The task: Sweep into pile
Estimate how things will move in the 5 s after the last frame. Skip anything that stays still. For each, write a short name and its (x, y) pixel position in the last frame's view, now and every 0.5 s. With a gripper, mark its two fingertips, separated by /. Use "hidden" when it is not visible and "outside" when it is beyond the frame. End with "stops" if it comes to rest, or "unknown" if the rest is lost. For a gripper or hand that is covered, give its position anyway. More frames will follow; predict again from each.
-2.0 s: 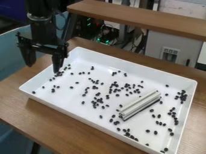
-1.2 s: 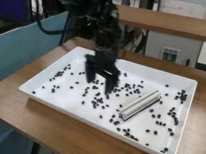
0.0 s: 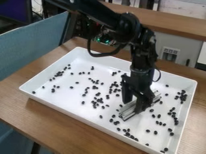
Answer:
silver aluminium bar: (140, 105) (133, 100) (100, 82) (72, 75) (57, 77) (73, 84) (102, 95) (127, 102) (121, 92) (85, 72) (65, 71)
black beans: (123, 100) (123, 100) (123, 100) (123, 100) (123, 100) (125, 102) (129, 105) (134, 108) (138, 109) stops
black robot gripper: (126, 103)/(138, 113) (123, 103)/(132, 110) (93, 84)/(102, 90) (64, 78)/(73, 83) (47, 81)/(55, 86) (64, 88)/(72, 94) (92, 98)/(101, 104) (118, 106)/(126, 112) (112, 95)/(121, 101) (79, 75)/(87, 80) (58, 74)/(66, 79)

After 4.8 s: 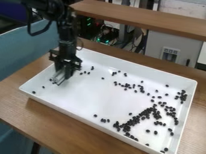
silver aluminium bar: (65, 71) (63, 71) (87, 78) (118, 89) (144, 102) (143, 101) (100, 75) (72, 68) (69, 66) (82, 70) (110, 78)
black beans: (138, 109) (138, 109) (139, 109) (141, 110) (145, 113) (148, 115) stops
black robot gripper: (59, 75)/(67, 79) (56, 74)/(65, 78) (79, 81)/(87, 86) (109, 91)/(117, 97) (134, 104)/(142, 110) (132, 103)/(140, 110) (94, 77)/(103, 82) (65, 70)/(74, 75) (62, 68)/(71, 73) (76, 71)/(84, 76) (104, 80)/(111, 86)

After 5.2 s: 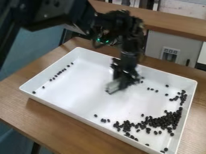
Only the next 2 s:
silver aluminium bar: (122, 82) (149, 98) (149, 98) (146, 99) (142, 100)
black robot gripper: (115, 84)/(122, 90) (138, 99)/(144, 106) (138, 101)/(145, 108) (113, 91)/(126, 99) (88, 81)/(108, 91)

